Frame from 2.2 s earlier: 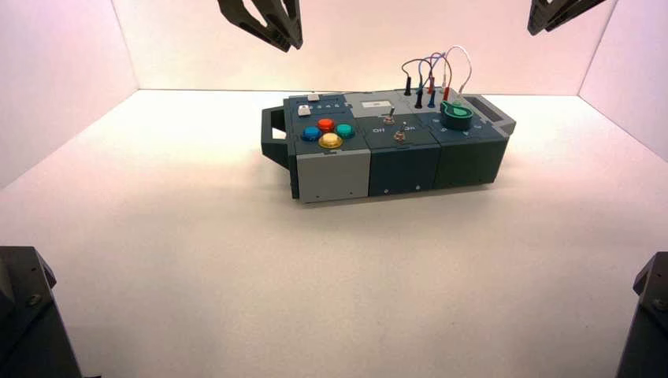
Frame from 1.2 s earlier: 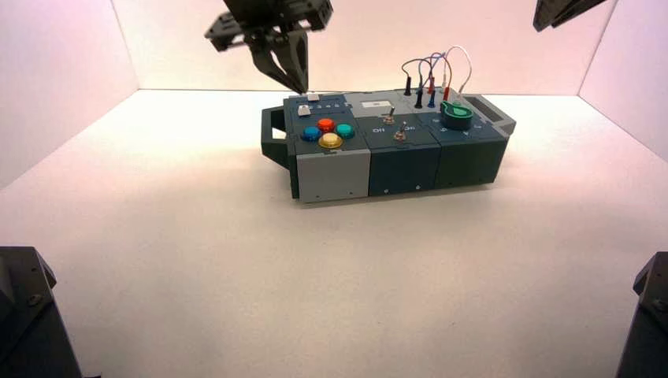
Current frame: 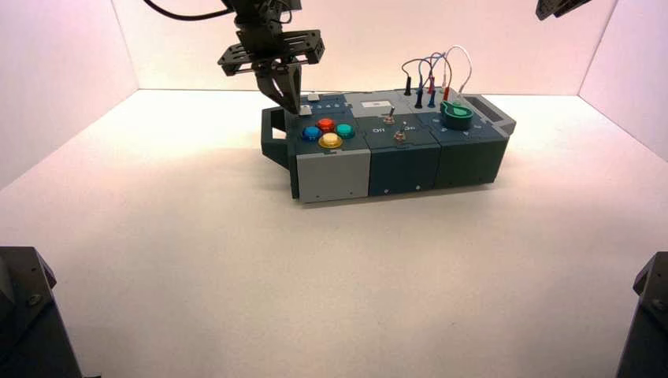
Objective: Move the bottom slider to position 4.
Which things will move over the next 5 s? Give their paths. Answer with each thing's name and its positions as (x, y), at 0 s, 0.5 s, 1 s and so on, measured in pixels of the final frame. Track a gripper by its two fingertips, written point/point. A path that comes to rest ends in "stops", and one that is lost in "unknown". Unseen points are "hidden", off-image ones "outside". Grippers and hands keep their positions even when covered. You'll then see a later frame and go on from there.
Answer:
white slider knob: (305, 110) (311, 109) (318, 109) (322, 109) (325, 109) (329, 108) stops
robot's left gripper: (298, 106)/(299, 106) (302, 106)/(302, 106) (312, 105)/(312, 105) (316, 104)/(316, 104) (320, 103)/(320, 103) (328, 104)/(328, 104) (328, 100)/(328, 100) (337, 77)/(337, 77) (353, 93)/(353, 93) (350, 96)/(350, 96) (345, 96)/(345, 96)

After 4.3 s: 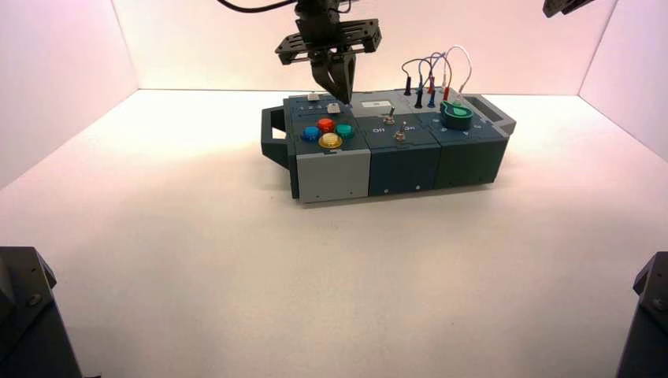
robot's left gripper: (352, 96)/(352, 96) (345, 95)/(345, 95) (344, 100)/(344, 100) (349, 90)/(349, 90) (333, 79)/(333, 79) (320, 97)/(320, 97) (321, 94)/(321, 94) (323, 97)/(323, 97) stops

